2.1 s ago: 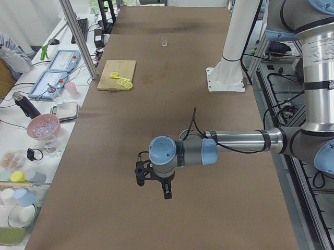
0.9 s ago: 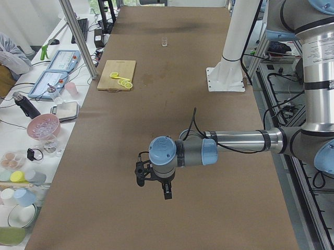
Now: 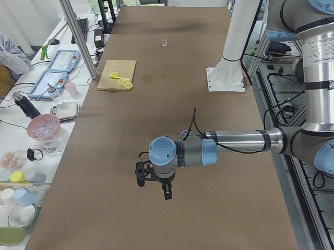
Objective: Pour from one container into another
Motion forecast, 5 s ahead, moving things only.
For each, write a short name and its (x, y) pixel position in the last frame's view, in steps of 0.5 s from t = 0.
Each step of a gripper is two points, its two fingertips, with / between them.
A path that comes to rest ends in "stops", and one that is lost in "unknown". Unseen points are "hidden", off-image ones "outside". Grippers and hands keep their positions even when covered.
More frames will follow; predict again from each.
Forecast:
robot's right gripper: (160, 6)/(162, 2) (160, 6)/(163, 2) (160, 6)/(162, 2) (160, 6)/(162, 3) (160, 6)/(162, 3) (160, 6)/(162, 2) (160, 6)/(162, 2) (160, 6)/(162, 2) (160, 9)/(161, 6) (162, 13)/(160, 11) (163, 17)/(159, 16)

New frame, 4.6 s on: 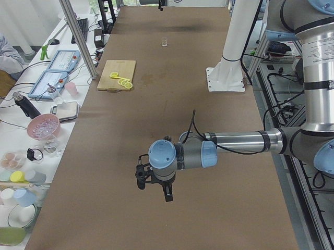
robot's left gripper: (169, 196)/(166, 176) (169, 196)/(166, 176) (167, 196)/(164, 176) (167, 197)/(164, 176) (167, 199)/(164, 179) (167, 200)/(164, 180) (166, 200)/(163, 179) (162, 198)/(161, 178) (145, 188)/(150, 168) (142, 168)/(153, 151) (159, 167)/(168, 152)
robot's right gripper: (162, 14)/(160, 12) (163, 18)/(159, 16) (167, 23)/(160, 22) (168, 27)/(160, 27) (166, 30)/(157, 28) (166, 34)/(157, 33) (167, 37)/(158, 36) (168, 40)/(159, 39) (169, 43)/(160, 42) (170, 44)/(161, 44) (170, 45)/(162, 45)

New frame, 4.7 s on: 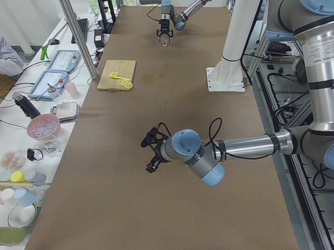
small clear glass cup: (164, 42) (164, 42) (164, 41) (163, 40) (160, 34) (156, 29) (154, 24) (155, 23) stops
robot's left gripper: (149, 166)/(159, 151) (166, 167)/(175, 153) (178, 172)/(187, 158) (176, 174)/(184, 160) (175, 174)/(182, 160) (172, 172)/(179, 158) (169, 162)/(175, 149) (170, 153)/(174, 140) (173, 150)/(177, 138) (173, 147)/(178, 135) (169, 148)/(173, 136)
robot's right gripper: (170, 45)/(161, 45) (170, 45)/(162, 45) (168, 46)/(163, 45) (167, 44)/(162, 44) (160, 38)/(155, 37) (156, 31)/(151, 30) (158, 28)/(152, 28) (159, 26)/(154, 26) stops

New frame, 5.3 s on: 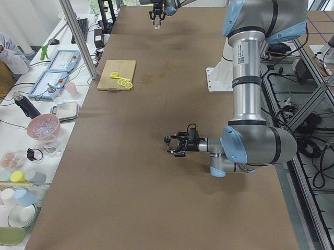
small clear glass cup: (157, 24) (158, 24) (158, 25) (156, 24) (154, 23) (153, 21) (152, 19) (153, 18) (150, 20) (144, 23) (143, 25)
metal jigger: (168, 144) (167, 143) (167, 142) (165, 126) (164, 103) (155, 83) (146, 63) (146, 58) (146, 57) (146, 59) (146, 61)
robot's left gripper: (167, 150)/(169, 138) (163, 151)/(165, 140) (163, 146)/(163, 143) (162, 132)/(163, 130) (159, 105)/(160, 103) (146, 77)/(147, 76) (142, 65)/(144, 64) (142, 59)/(143, 58) (142, 60)/(143, 58) (142, 61)/(143, 60) (143, 63)/(144, 62)
robot's right gripper: (161, 28)/(155, 28) (161, 29)/(156, 29) (161, 29)/(156, 29) (161, 30)/(156, 29) (157, 27)/(152, 27) (155, 24)/(150, 24) (156, 23)/(150, 23) (157, 23)/(152, 22) (155, 25)/(150, 24) (148, 28)/(142, 27) (147, 31)/(141, 30)

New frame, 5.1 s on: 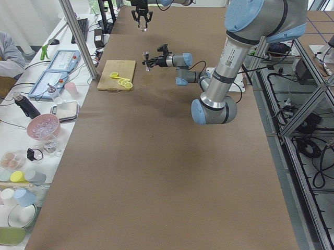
small clear glass cup: (143, 26) (144, 33) (143, 38) (140, 43) (142, 44) (145, 44) (150, 43) (152, 43) (150, 44) (148, 45) (148, 47)
robot's right gripper: (148, 31)/(141, 31) (150, 39)/(143, 38) (146, 43)/(140, 43) (145, 48)/(139, 48) (147, 48)/(140, 48) (150, 47)/(144, 47) (156, 48)/(149, 48) (158, 46)/(152, 47) (157, 47)/(150, 48) (153, 48)/(147, 48) (152, 48)/(146, 49)

